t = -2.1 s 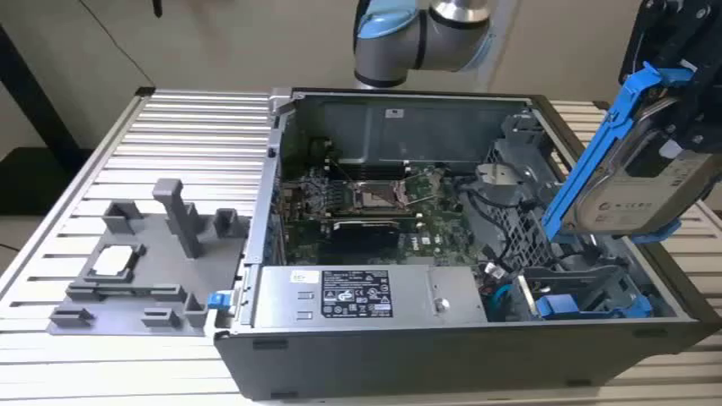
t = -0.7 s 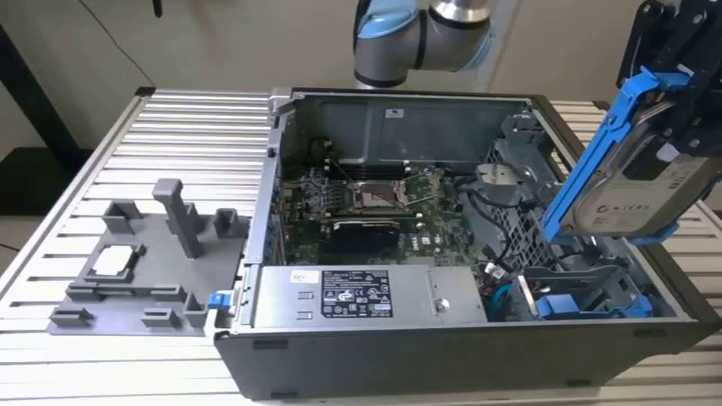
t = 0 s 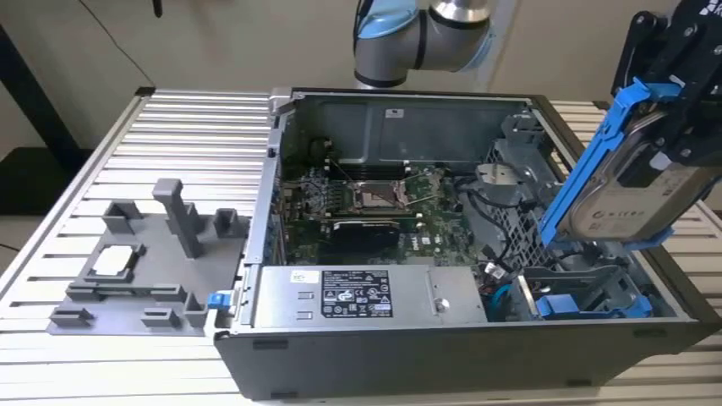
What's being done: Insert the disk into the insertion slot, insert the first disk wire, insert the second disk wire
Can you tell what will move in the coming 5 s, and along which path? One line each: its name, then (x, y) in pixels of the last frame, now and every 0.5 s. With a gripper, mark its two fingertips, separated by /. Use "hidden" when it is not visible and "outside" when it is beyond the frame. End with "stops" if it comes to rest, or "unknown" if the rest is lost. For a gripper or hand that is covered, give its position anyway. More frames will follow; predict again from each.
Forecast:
hard disk in blue caddy: (641, 170) (639, 175) (637, 180) (636, 183) (634, 186) (633, 190) (631, 196) (630, 202) (628, 208) (626, 214) (624, 218)
gripper: (615, 161)/(632, 180) (614, 165)/(631, 184) (613, 169)/(629, 188) (612, 172)/(629, 191) (611, 175)/(628, 194) (609, 178)/(626, 197) (608, 181)/(625, 201) (609, 186)/(626, 205) (607, 194)/(624, 214) (604, 202)/(621, 222) (600, 208)/(616, 228)

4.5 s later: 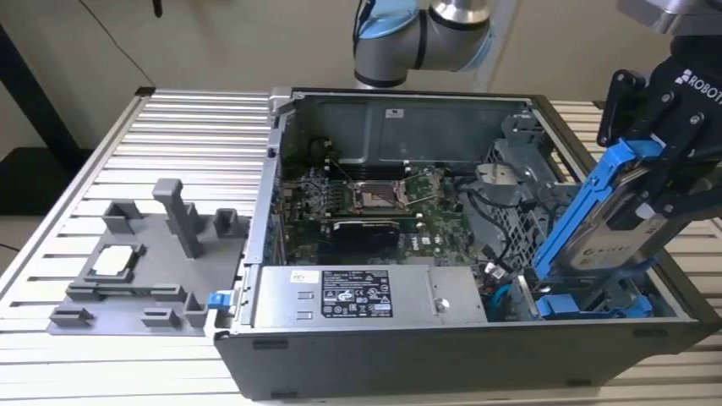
hard disk in blue caddy: (626, 214) (624, 218) (621, 222) (619, 225) (619, 226) (618, 227) (617, 228) (616, 230) (614, 233) (611, 238) (608, 244)
gripper: (604, 202)/(621, 222) (600, 208)/(616, 228) (597, 211)/(613, 231) (596, 213)/(611, 234) (596, 215)/(611, 236) (595, 218)/(610, 238) (595, 219)/(609, 239) (595, 221)/(609, 241) (593, 223)/(607, 243) (595, 227)/(608, 247) (591, 233)/(604, 253)

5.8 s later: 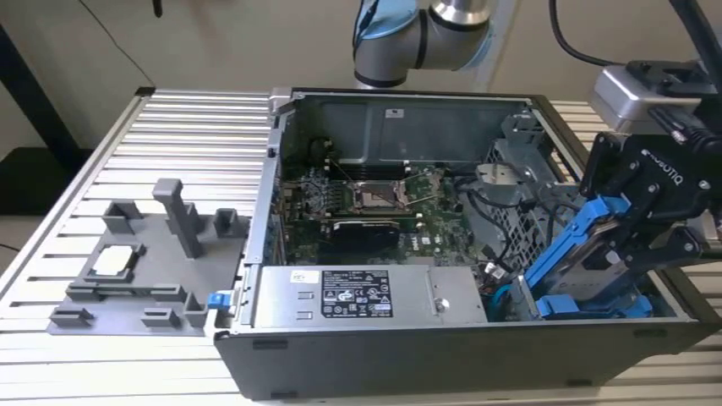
hard disk in blue caddy: (600, 255) (594, 263) (587, 270) (581, 278) (575, 285) (571, 291) (567, 297) (563, 302) (560, 308) stops
gripper: (585, 242)/(598, 262) (583, 248)/(595, 267) (581, 252)/(593, 271) (580, 254)/(592, 273) (579, 251)/(593, 275) (579, 245)/(598, 276) (589, 231)/(609, 263) (596, 222)/(617, 254) (608, 220)/(631, 252) (621, 216)/(644, 247) (619, 215)/(643, 247)

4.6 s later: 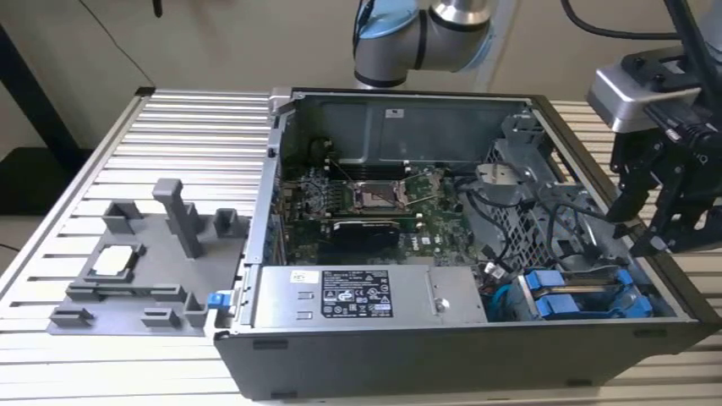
gripper: (622, 216)/(645, 247) (618, 215)/(643, 247) (620, 214)/(647, 245) (620, 214)/(647, 244) (619, 213)/(647, 243) (619, 213)/(647, 243) (623, 219)/(641, 237) (629, 224)/(635, 232) (628, 224)/(635, 232) (628, 226)/(635, 234) (622, 230)/(629, 237)

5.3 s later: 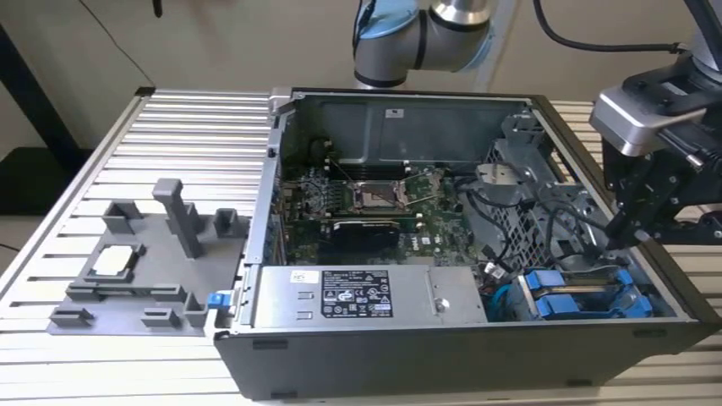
gripper: (620, 231)/(627, 238) (620, 235)/(626, 242) (615, 238)/(621, 245) (612, 240)/(618, 247) (609, 243)/(614, 250) (606, 246)/(611, 253) (607, 251)/(612, 259) (608, 256)/(614, 263) stops

